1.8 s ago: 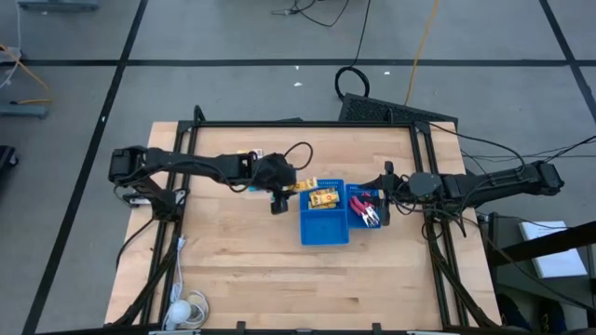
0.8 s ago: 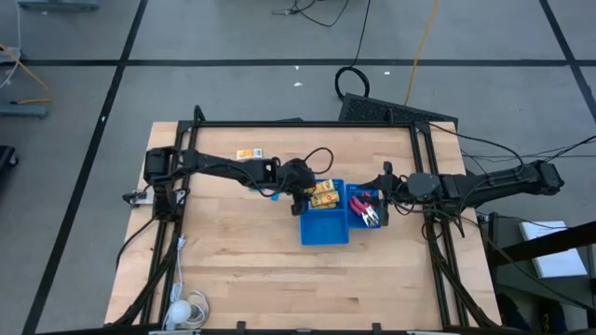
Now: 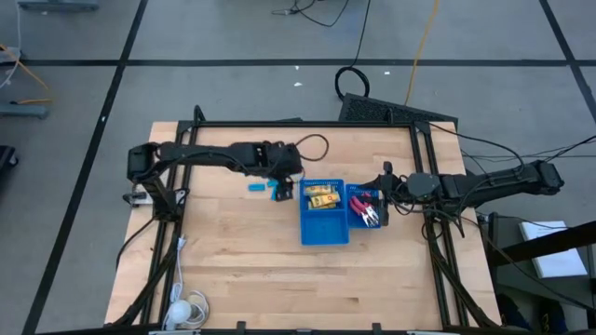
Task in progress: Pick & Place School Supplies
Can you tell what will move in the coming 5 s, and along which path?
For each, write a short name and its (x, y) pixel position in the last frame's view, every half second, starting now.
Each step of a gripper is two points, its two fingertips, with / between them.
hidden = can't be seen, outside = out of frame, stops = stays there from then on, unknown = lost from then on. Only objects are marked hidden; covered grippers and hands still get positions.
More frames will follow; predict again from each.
yellow and white packet: hidden (250, 154) (250, 154) (250, 154) (250, 154) (252, 157) (253, 163) (254, 162) (254, 161) (255, 161) (262, 165)
robot's left gripper: (291, 165)/(293, 181) (255, 145)/(261, 156) (247, 148)/(253, 159) (246, 147)/(252, 158) (242, 151)/(247, 162) (242, 162)/(246, 174) (245, 165)/(248, 177) (251, 163)/(256, 173) (250, 166)/(256, 176) (251, 168)/(255, 175) (257, 163)/(262, 171)

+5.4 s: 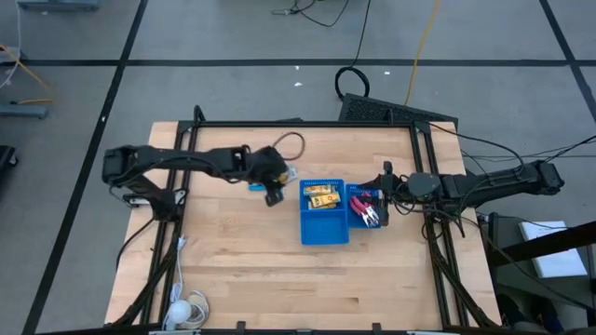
yellow and white packet: (284, 176) (296, 183) (308, 190) (317, 196) stops
small teal eraser: (256, 187) (256, 187) (256, 187) (256, 187) (256, 187) (256, 187) (256, 187) (257, 186) (274, 193) (299, 211) (318, 228)
robot's left gripper: (282, 176)/(285, 185) (313, 185)/(315, 195) (315, 190)/(316, 200) (314, 186)/(315, 202) (271, 174)/(276, 189) (251, 180)/(256, 193) (252, 183)/(255, 196) (254, 189)/(256, 195) (267, 193)/(268, 198) (305, 210)/(306, 215) (316, 223)/(316, 229)

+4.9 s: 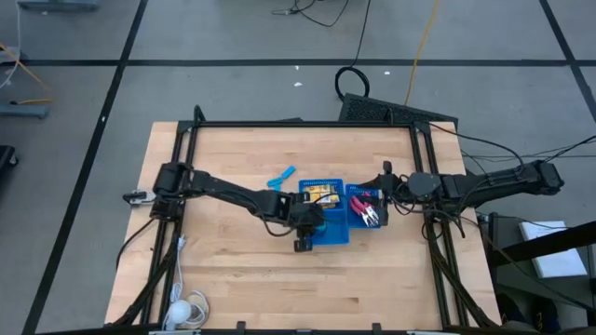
small teal eraser: (318, 227) (319, 233) (321, 240) stops
small teal eraser: (288, 172) (288, 172) hidden hidden hidden (288, 172) (288, 172) (288, 172) (291, 171) (295, 170) (315, 213)
robot's left gripper: (316, 223)/(316, 228) (316, 221)/(315, 235) (300, 175)/(304, 190) (285, 159)/(293, 170) (281, 163)/(289, 174) (282, 166)/(290, 176) (280, 170)/(289, 179) (280, 171)/(288, 181) (282, 172)/(285, 176) (288, 166)/(290, 170) (310, 212)/(310, 217)

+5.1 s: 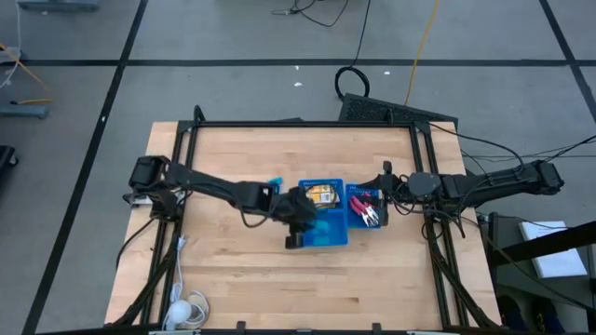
robot's left gripper: (314, 220)/(314, 225) (315, 223)/(316, 228) (314, 223)/(315, 230) (306, 203)/(309, 218) (270, 182)/(282, 190) (267, 192)/(278, 200) (265, 193)/(276, 200) (268, 193)/(279, 201) (269, 194)/(278, 201) (271, 195)/(275, 199) (269, 189)/(273, 192)

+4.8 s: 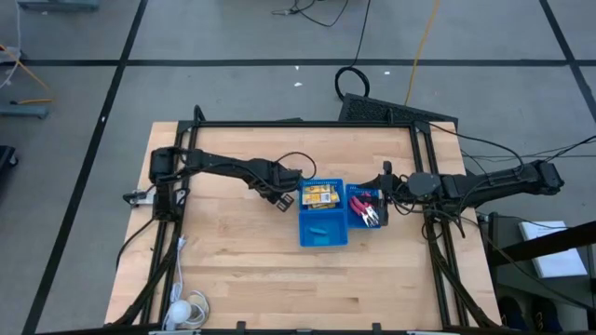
small teal eraser: hidden hidden (308, 214) (313, 230) (314, 235) stops
robot's left gripper: (268, 191)/(272, 195) (281, 193)/(284, 197) (307, 215)/(308, 221) (313, 228)/(313, 234) (313, 233)/(313, 239) (313, 224)/(314, 237) (304, 205)/(305, 219) (279, 178)/(283, 191) (270, 176)/(274, 187) stops

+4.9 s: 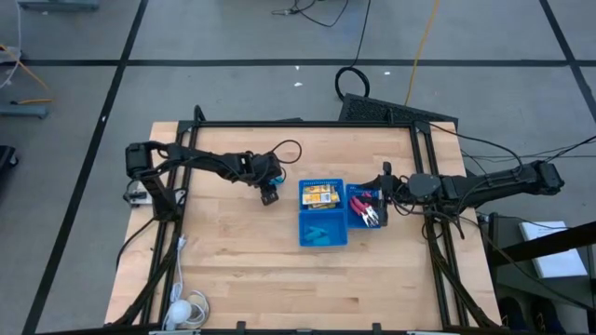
small teal eraser: (275, 181) (275, 181) (275, 181) (275, 184) (293, 203) (317, 222) (331, 226) (337, 226) stops
robot's left gripper: (271, 180)/(275, 190) (270, 180)/(274, 190) (271, 183)/(273, 189) (270, 183)/(272, 187) (293, 198)/(294, 203) (318, 221)/(318, 227) (322, 222)/(323, 232) (299, 188)/(301, 207) (252, 178)/(254, 197) (226, 174)/(227, 191) (226, 179)/(228, 195)
robot's right gripper: (354, 195)/(355, 187) (354, 195)/(355, 187) (354, 195)/(355, 187) (354, 195)/(355, 187) (354, 195)/(355, 187) (354, 195)/(355, 187) (354, 195)/(355, 187) (354, 195)/(355, 187) (354, 195)/(355, 187) (358, 192)/(359, 184) (375, 190)/(376, 182)

